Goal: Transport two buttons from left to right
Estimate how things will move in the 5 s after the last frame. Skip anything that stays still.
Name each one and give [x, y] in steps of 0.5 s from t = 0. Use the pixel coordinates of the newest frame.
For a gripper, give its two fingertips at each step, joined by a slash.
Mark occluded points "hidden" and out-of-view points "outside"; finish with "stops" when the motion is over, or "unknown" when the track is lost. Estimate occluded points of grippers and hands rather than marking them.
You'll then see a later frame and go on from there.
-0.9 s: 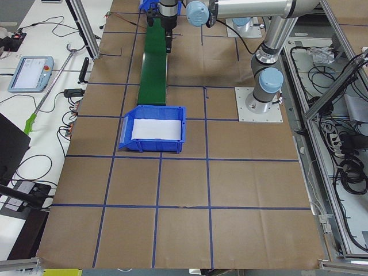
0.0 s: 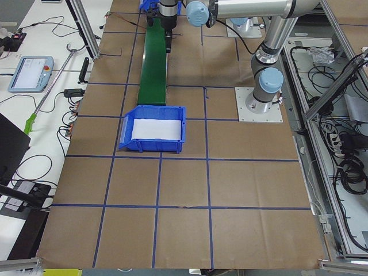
robot's right gripper: outside [162, 1]/outside [160, 2]/outside outside outside outside outside outside stops

